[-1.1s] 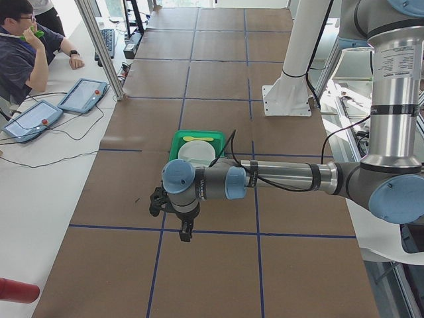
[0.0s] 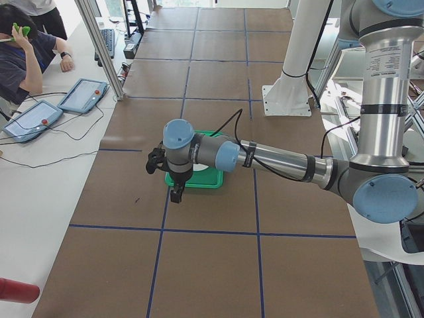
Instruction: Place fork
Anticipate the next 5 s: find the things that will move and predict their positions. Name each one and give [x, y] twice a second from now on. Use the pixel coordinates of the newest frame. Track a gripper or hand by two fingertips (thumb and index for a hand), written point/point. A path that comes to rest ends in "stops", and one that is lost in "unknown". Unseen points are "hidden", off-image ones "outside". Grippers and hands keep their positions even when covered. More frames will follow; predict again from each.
pale plastic fork: hidden hidden [197, 160] [197, 160] [197, 160] [197, 160] [198, 159] [199, 158] [197, 166] [195, 175] [194, 176]
human hand on the left: [19, 32]/[21, 26] [15, 34]/[14, 28] stops
human hand with wristwatch on the right: [61, 68]/[65, 72] [54, 55]/[57, 60] [48, 43]/[49, 47] [43, 34]/[42, 34] [38, 25]/[36, 21] [36, 20]/[32, 15] [36, 22]/[32, 16] [37, 24]/[32, 18] [37, 22]/[34, 15] [39, 20]/[36, 15] [43, 23]/[38, 25]
robot's left gripper: [179, 200]/[186, 180] [194, 157]/[197, 140] [199, 161]/[201, 146] [200, 166]/[202, 153] [199, 166]/[201, 154] [199, 164]/[200, 158] [200, 161]/[200, 158] [204, 157]/[205, 154] [200, 170]/[201, 167] [199, 180]/[199, 177] [198, 181]/[199, 178]

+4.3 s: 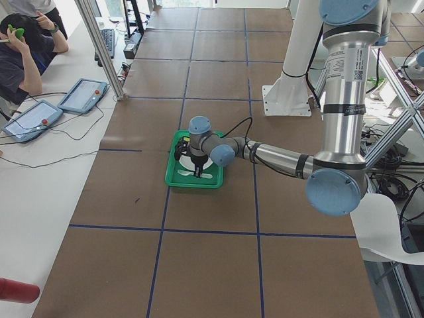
human hand with wristwatch on the right: [38, 19]/[36, 11] [42, 22]/[37, 21] [45, 24]/[39, 31] [47, 28]/[40, 36] [49, 32]/[43, 40] [54, 34]/[48, 44] [52, 39]/[52, 48] [46, 42]/[51, 49] [30, 28]/[26, 28] [28, 29]/[24, 28] [26, 30]/[21, 28]
standing person's hand: outside outside outside outside [61, 9]/[66, 11] [60, 10]/[64, 14] [60, 13]/[64, 17] [61, 15]/[65, 19] [62, 17]/[66, 21] stops
robot's left gripper: [199, 177]/[200, 174] [198, 181]/[199, 178] [198, 180]/[199, 177] [198, 180]/[199, 177] [196, 178]/[199, 166] [175, 170]/[182, 154] [163, 198]/[173, 179] [181, 230]/[188, 207] [193, 233]/[198, 209] stops

